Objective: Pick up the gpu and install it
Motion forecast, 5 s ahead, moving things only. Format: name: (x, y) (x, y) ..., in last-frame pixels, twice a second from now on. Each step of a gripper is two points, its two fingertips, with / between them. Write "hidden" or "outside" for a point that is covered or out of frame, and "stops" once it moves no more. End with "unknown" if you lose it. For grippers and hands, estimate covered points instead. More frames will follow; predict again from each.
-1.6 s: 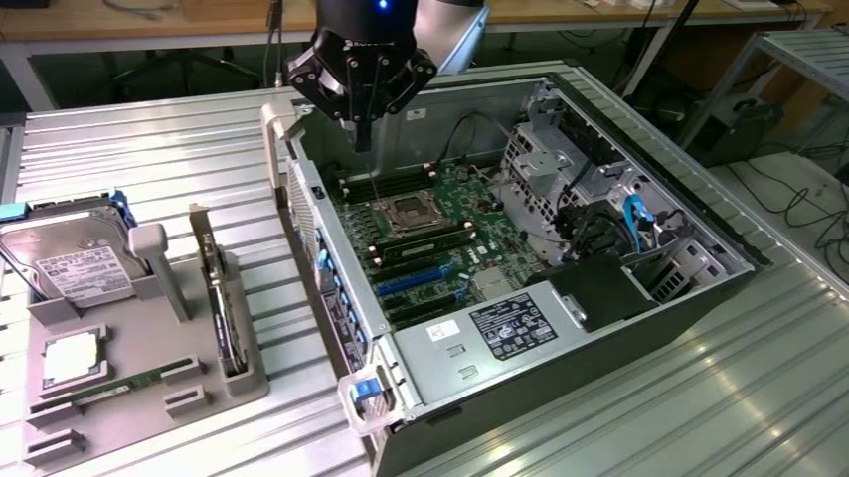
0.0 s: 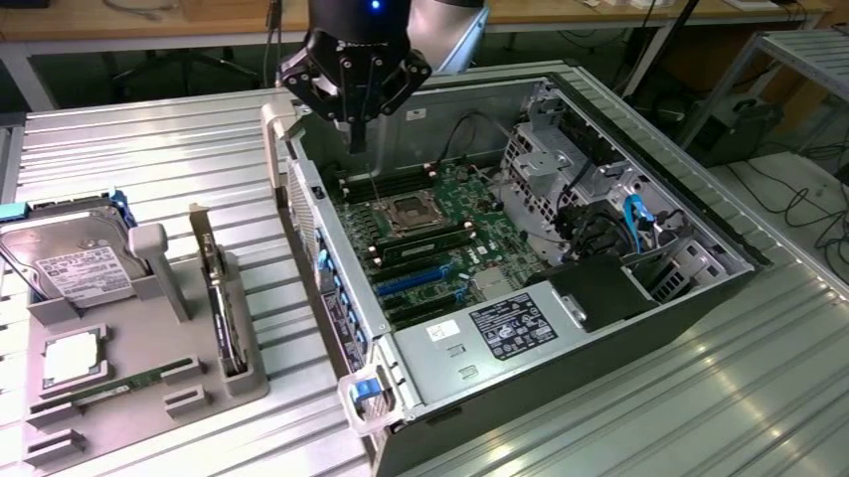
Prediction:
gripper: (357, 148)/(356, 148) (354, 148)/(354, 149) (353, 149)/(352, 149) (351, 149)/(350, 149) (349, 150)/(348, 150) (347, 150)/(347, 150) (345, 151)/(344, 151) (343, 151)/(342, 151) stops

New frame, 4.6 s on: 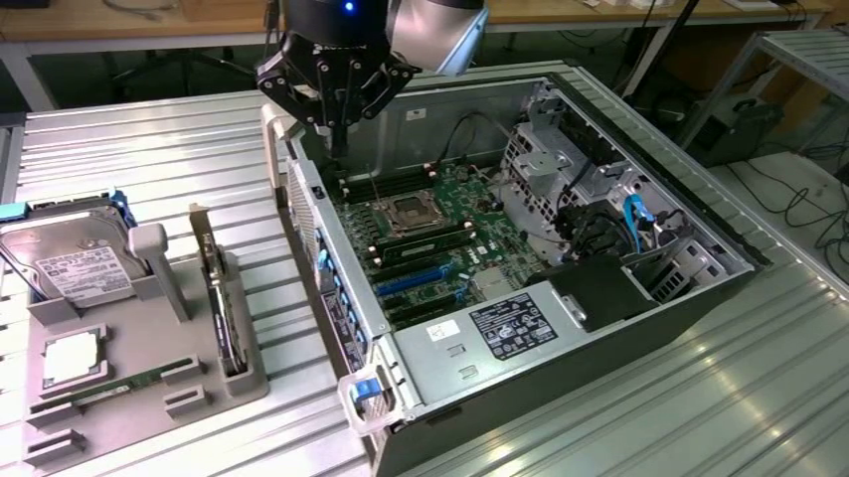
gripper: (339, 152)/(338, 153) (337, 153)/(336, 153) (335, 153)/(335, 153) (332, 154)/(332, 154) (330, 155)/(330, 155) (328, 155)/(327, 155) (326, 156)/(325, 156) (324, 157)/(323, 157) stops

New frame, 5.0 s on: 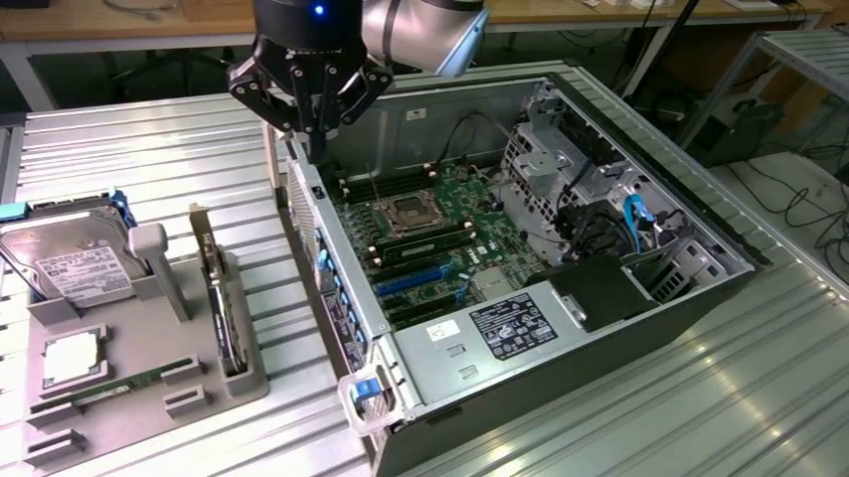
gripper: (319, 159)/(318, 159) (317, 159)/(316, 159) (315, 160)/(314, 160) (309, 162)/(309, 162) (306, 163)/(305, 163) (301, 165)/(301, 165) (297, 166)/(297, 166) (293, 167)/(292, 167) (285, 170)/(285, 170) (276, 173)/(276, 173) (261, 181)/(261, 181)

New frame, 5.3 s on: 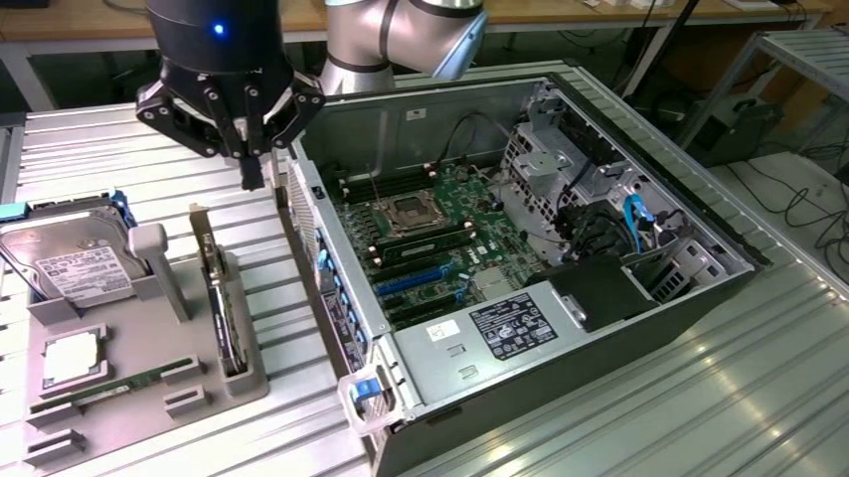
gripper: (256, 183)/(255, 184) (250, 186)/(249, 186) (241, 190)/(241, 190) (226, 199)/(225, 199) (212, 202)/(211, 203) (202, 204)/(201, 204) (187, 207)/(186, 207) (185, 207)/(184, 208) (185, 207)/(184, 208) (185, 207)/(184, 208) (207, 203)/(161, 211)

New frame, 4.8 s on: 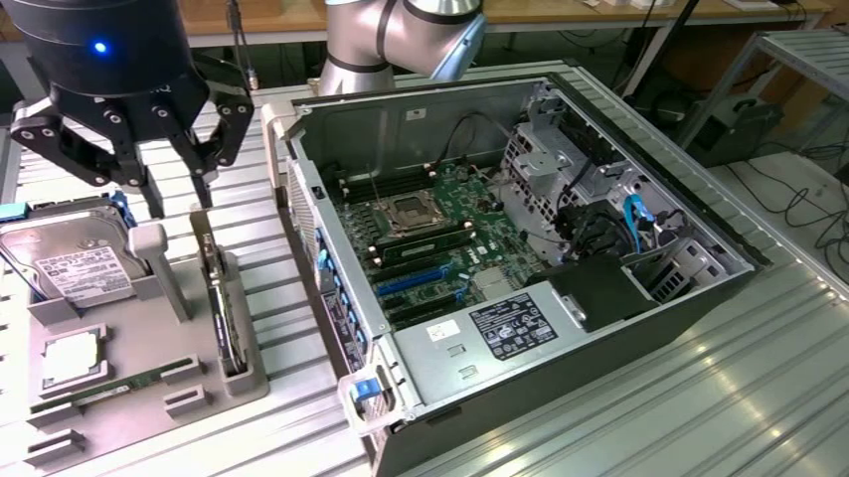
gripper: (199, 205)/(170, 210) (214, 200)/(152, 212) (217, 199)/(149, 212) (216, 198)/(149, 211) (217, 201)/(150, 216) (218, 203)/(151, 218) (218, 205)/(152, 219) (218, 206)/(152, 221) (219, 208)/(153, 223) (220, 210)/(154, 225) (221, 214)/(156, 229)

